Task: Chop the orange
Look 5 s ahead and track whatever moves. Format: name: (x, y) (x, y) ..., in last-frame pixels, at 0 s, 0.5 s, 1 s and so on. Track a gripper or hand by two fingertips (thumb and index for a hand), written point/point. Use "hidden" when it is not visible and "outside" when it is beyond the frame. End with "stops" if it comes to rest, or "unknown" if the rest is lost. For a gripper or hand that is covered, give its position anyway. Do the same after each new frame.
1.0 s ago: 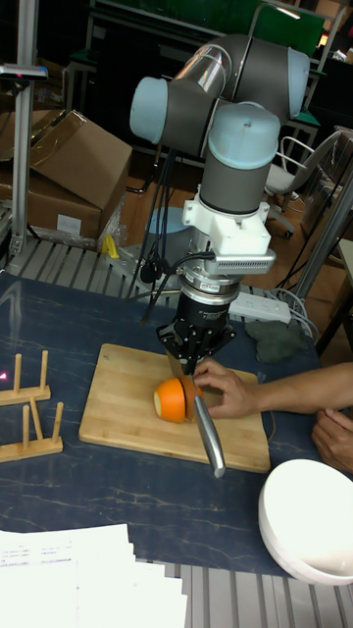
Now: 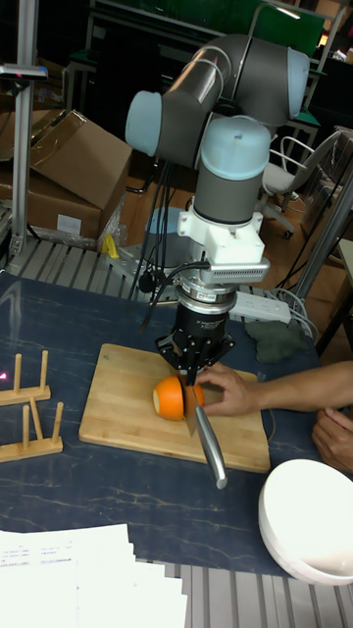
steel cleaver knife: (195, 422) (195, 427) (195, 432) (195, 437) (196, 442) (194, 431) (192, 419) (165, 396) (139, 374) (109, 374) (84, 373)
orange half: (169, 397) (169, 397) (168, 397) (166, 396) (159, 391) (155, 389) (151, 388) (174, 390) (199, 393) (192, 396) (186, 398)
orange half: (194, 397) (194, 396) (194, 395) (195, 394) (195, 393) (192, 392) (190, 390) (213, 384) (236, 379) (238, 379) (239, 379)
black two-finger gripper: (188, 385)/(193, 385) (187, 390)/(193, 391) (187, 395)/(192, 396) (187, 401)/(192, 401) (188, 408)/(194, 408) (186, 397)/(192, 397) (184, 385)/(190, 386) (160, 364)/(165, 365) (136, 345)/(141, 347) (105, 345)/(111, 347) (81, 344)/(87, 347)
human hand on the left: (204, 409)/(196, 379) (204, 408)/(197, 378) (204, 407)/(197, 378) (204, 406)/(198, 377) (206, 404)/(199, 376) (208, 402)/(199, 373) (209, 400)/(199, 369) (231, 394)/(208, 367) (253, 389)/(218, 365) (254, 391)/(220, 362) (254, 393)/(221, 359)
human hand on the right: (327, 410)/(319, 415) (327, 410)/(319, 415) (327, 410)/(319, 415) (327, 409)/(319, 415) (327, 409)/(319, 415) (327, 409)/(319, 415) (327, 409)/(319, 415) (325, 407)/(312, 411) (322, 404)/(304, 406) (255, 396)/(226, 390) (201, 388)/(164, 377)

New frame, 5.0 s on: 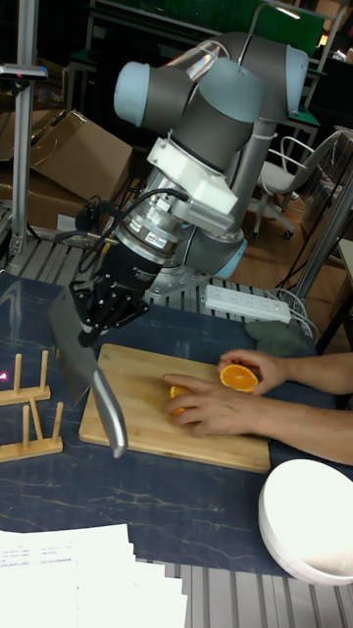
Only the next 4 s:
steel cleaver knife: (84, 373) (74, 384) (65, 394) (62, 399) (58, 404) (54, 410) stops
orange half: (239, 379) (239, 389) (239, 399) stops
black two-finger gripper: (81, 344)/(87, 347) (71, 354)/(77, 356) (61, 364)/(67, 366) (57, 370)/(63, 372) (51, 377)/(58, 379) (46, 384)/(53, 385) (56, 372)/(64, 374) (66, 360)/(76, 363) (74, 351)/(85, 354)
human hand on the left: (254, 393)/(221, 359) (261, 393)/(222, 365) (268, 393)/(223, 371) (276, 386)/(246, 372) (286, 378)/(273, 372) (297, 369)/(301, 373) stops
human hand on the right: (201, 388)/(164, 377) (272, 408)/(244, 403) (342, 427)/(324, 429) (342, 432)/(327, 434) (343, 438)/(330, 441) (344, 444)/(333, 448) stops

